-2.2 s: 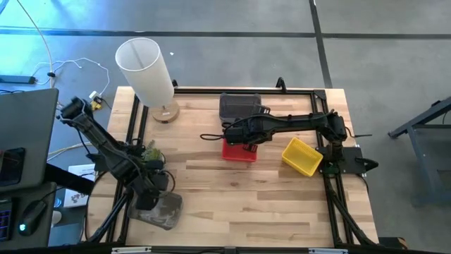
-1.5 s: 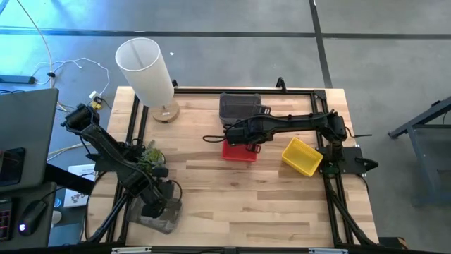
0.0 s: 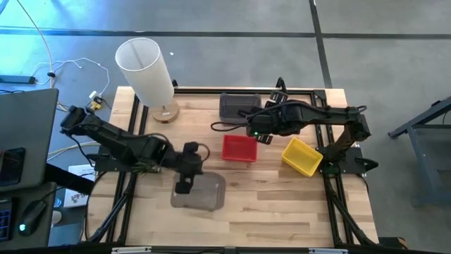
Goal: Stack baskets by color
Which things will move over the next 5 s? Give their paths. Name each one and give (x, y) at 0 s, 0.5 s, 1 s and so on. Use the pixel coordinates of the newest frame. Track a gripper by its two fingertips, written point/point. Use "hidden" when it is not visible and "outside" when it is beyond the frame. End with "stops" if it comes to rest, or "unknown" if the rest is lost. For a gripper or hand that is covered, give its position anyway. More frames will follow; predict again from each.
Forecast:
translucent gray basket: (199, 190) (208, 164) (206, 151) (203, 153) (199, 162) (196, 170) (194, 174) (196, 175) (204, 169) (211, 164) (214, 158)
robot's left gripper: (202, 174)/(202, 174) (211, 144)/(211, 144) (206, 134)/(206, 134) (204, 135)/(204, 135) (198, 148)/(198, 148) (196, 153)/(196, 153) (193, 163)/(193, 163) (193, 156)/(193, 156) (199, 155)/(199, 155) (211, 150)/(211, 150) (212, 143)/(212, 143)
robot's right gripper: (262, 117)/(265, 109) (261, 112)/(264, 105) (245, 118)/(249, 112) (235, 128)/(238, 121) (230, 135)/(231, 128) (221, 152)/(220, 144) (217, 163)/(216, 155) (224, 187)/(221, 180) (225, 188)/(221, 181) (224, 183)/(220, 176) (228, 178)/(225, 171)

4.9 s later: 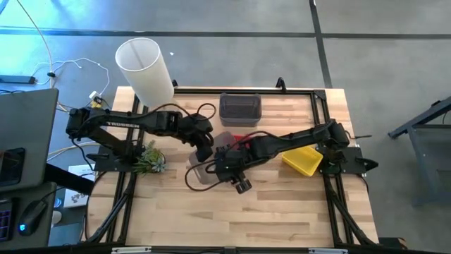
translucent gray basket: (214, 158) (215, 156) (224, 152) (231, 148) (240, 139) (251, 121) (251, 105) (250, 95) (244, 99) (242, 101) (242, 102)
robot's left gripper: (212, 145)/(212, 145) (212, 143)/(212, 143) (211, 139)/(213, 143) (210, 137)/(211, 143) (198, 125)/(199, 131) (185, 127)/(186, 133) (179, 129)/(180, 135) stops
robot's right gripper: (225, 178)/(222, 171) (228, 173)/(227, 173) (229, 172)/(229, 172) (232, 170)/(232, 170) (238, 159)/(238, 159) (250, 140)/(250, 140) (251, 120)/(251, 120) (244, 112)/(244, 112) (238, 116)/(238, 116) stops

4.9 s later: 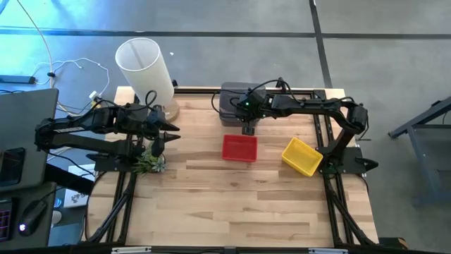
robot's left gripper: (180, 130)/(180, 136) (179, 130)/(180, 136) (183, 131)/(183, 137) (188, 141)/(188, 147) (180, 144)/(180, 149) stops
robot's right gripper: (238, 117)/(238, 117) (238, 119)/(238, 113) (243, 125)/(243, 119) (258, 134)/(259, 127) (274, 135)/(276, 129) (277, 144)/(278, 139) (278, 145)/(279, 140) (279, 144)/(280, 138) (282, 136)/(284, 130) stops

